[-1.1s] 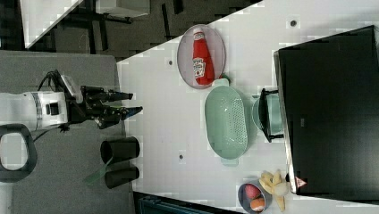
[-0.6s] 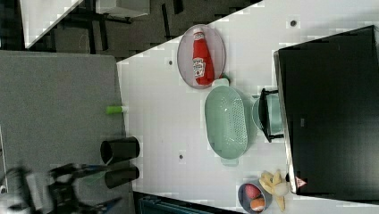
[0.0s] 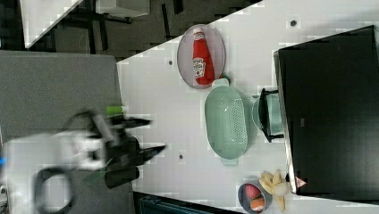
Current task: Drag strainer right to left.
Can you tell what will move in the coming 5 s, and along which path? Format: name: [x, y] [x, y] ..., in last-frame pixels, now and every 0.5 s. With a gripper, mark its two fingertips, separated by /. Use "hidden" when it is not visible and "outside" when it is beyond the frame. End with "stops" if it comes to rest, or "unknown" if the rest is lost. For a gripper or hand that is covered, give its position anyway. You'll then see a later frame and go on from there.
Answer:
green oval strainer: [227, 122] [227, 122] [227, 122] [221, 122] [212, 122] [202, 125] [193, 127] [183, 129] [172, 128] [166, 127] [163, 127]
black robot gripper: [152, 122]/[167, 147] [179, 117]/[190, 140] [207, 111]/[214, 134] [213, 111]/[218, 133] [204, 113]/[209, 135] [196, 115]/[200, 136] [188, 117]/[191, 138] [180, 118]/[182, 139] [171, 117]/[172, 137] [165, 119]/[166, 139] [161, 124]/[162, 143]

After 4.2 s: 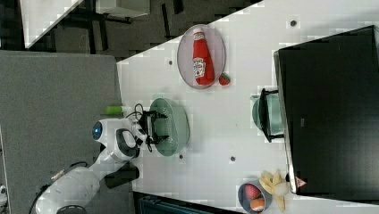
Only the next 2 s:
green oval strainer: [169, 127] [165, 127] [161, 127] [158, 128] [158, 128]
black robot gripper: [168, 116]/[169, 137] [164, 121]/[165, 141] [160, 125]/[161, 145] [156, 130]/[157, 149] [109, 123]/[116, 144]

